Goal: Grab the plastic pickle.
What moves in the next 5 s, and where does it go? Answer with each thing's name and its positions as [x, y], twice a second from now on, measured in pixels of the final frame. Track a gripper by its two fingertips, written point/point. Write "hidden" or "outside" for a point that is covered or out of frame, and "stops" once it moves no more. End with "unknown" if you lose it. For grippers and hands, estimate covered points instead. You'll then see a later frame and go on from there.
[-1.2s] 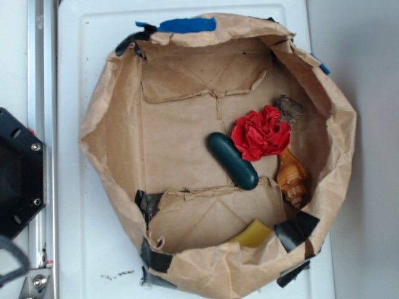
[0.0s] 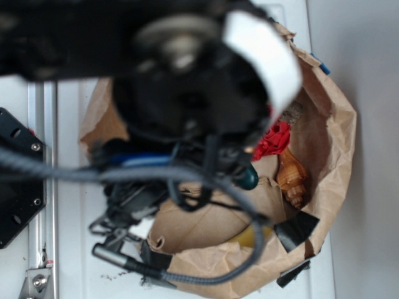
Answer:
red crumpled paper: [261, 133] [261, 133] [261, 133] [261, 133] [261, 133] [261, 133] [261, 133] [261, 133] [265, 134] [278, 142] [273, 153]
black robot gripper: [176, 169]/[218, 126] [193, 165]/[236, 123] [205, 162]/[247, 122] [217, 159]/[257, 120] [217, 159]/[257, 122] [215, 161]/[254, 125] [213, 164]/[250, 129] [211, 168]/[247, 133] [221, 167]/[258, 135] [232, 171]/[266, 141] [214, 176]/[246, 146]

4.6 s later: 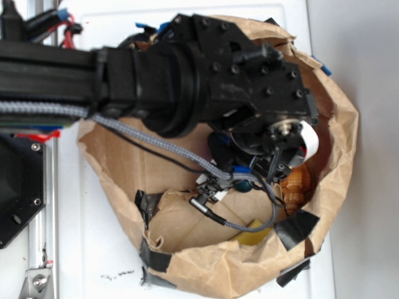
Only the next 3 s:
dark green plastic pickle: [229, 162] [227, 163] hidden hidden [225, 153] [221, 127] [211, 96]
red crumpled paper: [281, 144] [272, 153] stops
black robot gripper: [233, 174]/[266, 143] [214, 176]/[245, 146] [213, 176]/[239, 147] [216, 172]/[236, 149] [219, 166]/[235, 142] [218, 138]/[225, 112] [211, 109]/[208, 81]

